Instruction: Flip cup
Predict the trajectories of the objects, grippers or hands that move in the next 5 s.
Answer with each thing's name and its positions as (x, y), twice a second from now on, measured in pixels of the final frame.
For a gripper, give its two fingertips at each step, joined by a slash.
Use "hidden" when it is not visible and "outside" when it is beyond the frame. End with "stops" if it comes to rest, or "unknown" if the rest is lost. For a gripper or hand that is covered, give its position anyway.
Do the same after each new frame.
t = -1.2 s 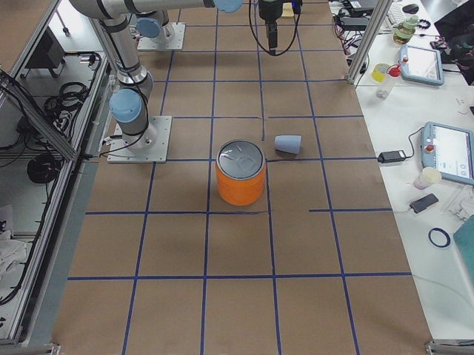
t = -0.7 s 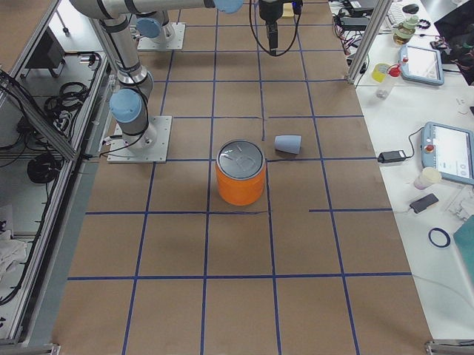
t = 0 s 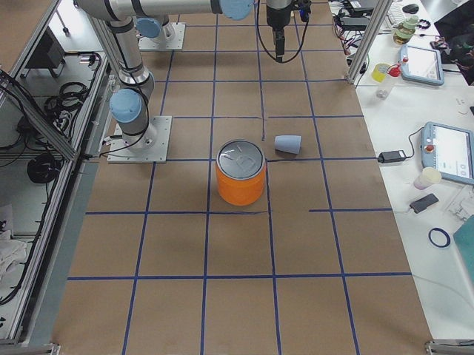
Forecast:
light blue cup: (287, 144) (287, 144) (287, 144) (287, 144) (288, 144) (288, 138) (287, 115) (285, 93) (279, 84) (273, 75) (267, 66)
robot's right gripper: (277, 45)/(279, 61) (285, 79)/(283, 96) (289, 113)/(287, 129) (288, 128)/(286, 144) (289, 136)/(287, 151) (290, 139)/(288, 153) (294, 128)/(294, 141) (286, 88)/(293, 98) (272, 60)/(283, 66) (266, 59)/(280, 59) (260, 68)/(273, 65)

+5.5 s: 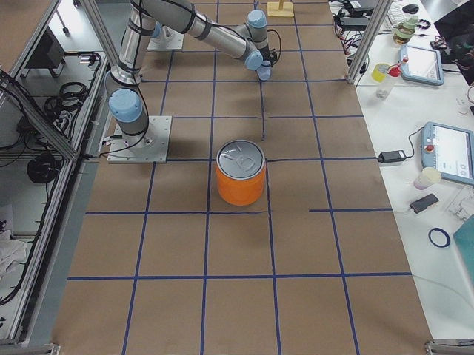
robot's left gripper: outside outside outside outside outside outside outside outside (258, 15)/(261, 15) (265, 36)/(268, 34) (262, 49)/(265, 44)
robot's right gripper: (256, 71)/(270, 68) (258, 60)/(276, 56) (268, 53)/(288, 53) (267, 52)/(285, 57) (260, 41)/(265, 55) (262, 32)/(258, 46) (265, 28)/(261, 42) (268, 22)/(264, 36) (267, 25)/(264, 39) (264, 26)/(266, 40) (262, 24)/(265, 39)

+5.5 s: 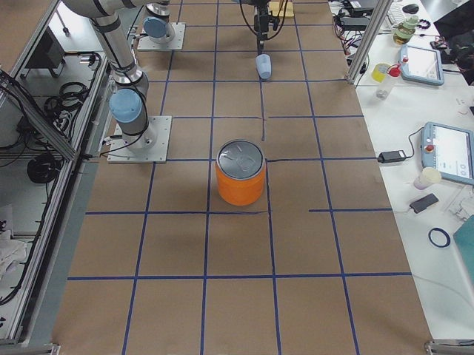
light blue cup: (264, 67) (264, 67) (264, 67) (264, 67) (265, 67) (267, 63) (271, 49) (276, 35) (280, 27) (282, 25) (283, 25)
robot's left gripper: (260, 57)/(262, 51) (263, 58)/(264, 51) (264, 60)/(265, 54) (264, 62)/(265, 54) (265, 62)/(266, 58) (267, 58)/(267, 57) (271, 49)/(271, 49) (276, 36)/(276, 36) (282, 20)/(282, 21) (283, 22)/(283, 22) (282, 25)/(282, 25)

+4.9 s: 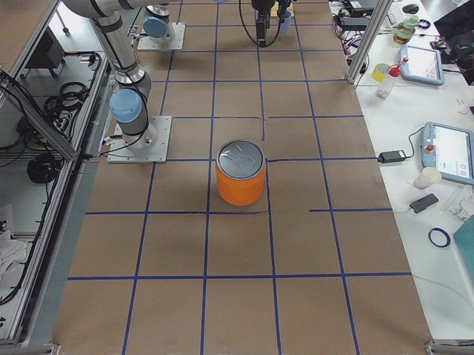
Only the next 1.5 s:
robot's left gripper: (282, 24)/(282, 25) (281, 25)/(281, 27) (283, 13)/(280, 22) outside/(269, 2)

